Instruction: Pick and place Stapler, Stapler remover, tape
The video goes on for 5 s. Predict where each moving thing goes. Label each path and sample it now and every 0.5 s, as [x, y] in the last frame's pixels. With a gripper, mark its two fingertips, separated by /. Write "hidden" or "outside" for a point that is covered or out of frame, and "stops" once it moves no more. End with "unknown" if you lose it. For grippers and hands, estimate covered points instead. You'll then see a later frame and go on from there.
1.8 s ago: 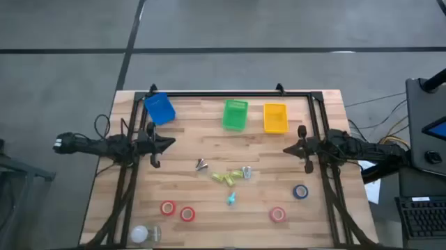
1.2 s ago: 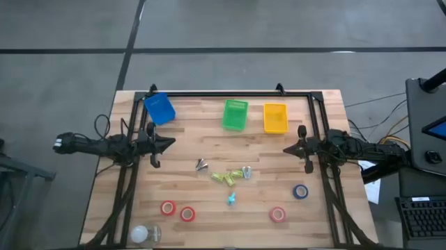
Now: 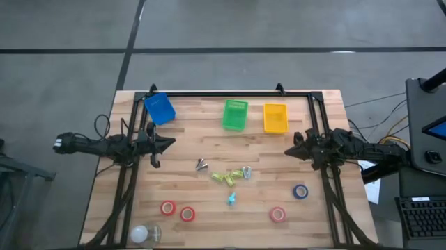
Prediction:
robot's right gripper: [285, 153]/[285, 153] [283, 174]/[282, 172] [278, 196]/[279, 192] [291, 199]/[296, 193] [296, 199]/[301, 193] [294, 199]/[296, 196] [284, 182]/[285, 180] [272, 138]/[273, 137] [271, 118]/[273, 117] stops

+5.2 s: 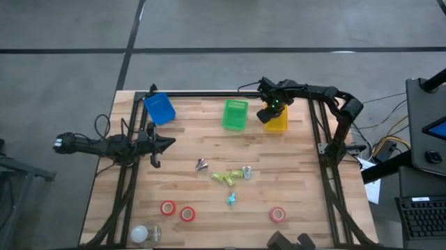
red tape roll: [278, 215] [278, 215] [278, 215] [278, 215] hidden hidden hidden hidden [263, 179] [270, 133] hidden
robot's right gripper: [270, 116]/[272, 115] [271, 117]/[277, 113] [272, 141]/[277, 135] [275, 193]/[276, 183] [274, 212]/[275, 202] [278, 212]/[278, 202] [279, 211]/[280, 204] [277, 207]/[277, 205] [266, 183]/[266, 182] [271, 128]/[272, 127] [284, 110]/[285, 110]

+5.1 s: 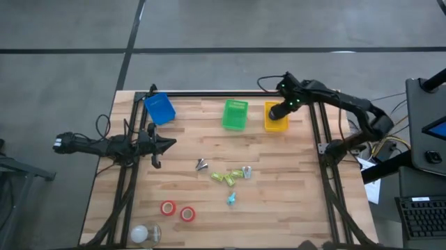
robot's right gripper: [283, 111]/[284, 111] [278, 109]/[279, 108] [280, 108]/[281, 107] [280, 109]/[285, 106] [269, 112]/[275, 107] [261, 132]/[266, 125] [255, 152]/[261, 146] [252, 167]/[256, 163] [249, 171]/[252, 167] stops

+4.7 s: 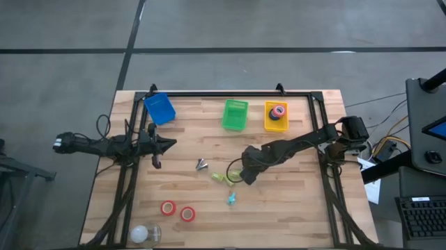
robot's right gripper: [249, 171]/[251, 169] [249, 166]/[249, 166] [239, 143]/[239, 143] [242, 113]/[242, 113] [238, 107]/[238, 107] [238, 109]/[238, 108] [237, 111]/[240, 108] [237, 156]/[238, 151] [235, 190]/[234, 184] [236, 201]/[235, 194] [234, 204]/[232, 197]

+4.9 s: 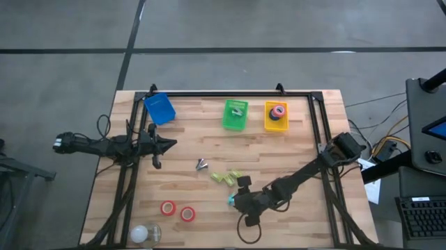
small turquoise stapler: [231, 199] [232, 198] [232, 198] [232, 193] [232, 170] [231, 151] hidden hidden hidden hidden hidden
robot's right gripper: [234, 206]/[233, 198] [233, 204]/[232, 198] [233, 200]/[232, 199] [232, 195]/[232, 195] [232, 175]/[232, 175] [234, 128]/[234, 128] [238, 108]/[238, 108] [236, 113]/[236, 113] [235, 113]/[235, 112] [223, 128]/[224, 124] [211, 159]/[211, 153]

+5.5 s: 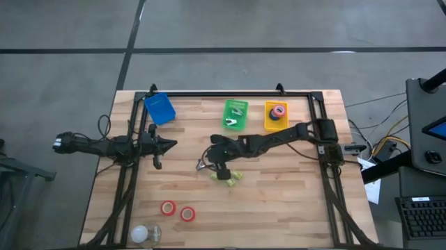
metal staple remover: [201, 165] [201, 165] [201, 165] [202, 165] [205, 157] [210, 144] hidden hidden hidden hidden [237, 123]
robot's right gripper: [207, 166]/[206, 158] [204, 170]/[202, 164] [205, 170]/[204, 166] [205, 169]/[205, 167] [205, 163]/[205, 163] [220, 137]/[220, 137] [233, 119]/[233, 119] [237, 121]/[237, 121] [233, 122]/[236, 118] [229, 130]/[231, 123] [237, 147]/[238, 142]

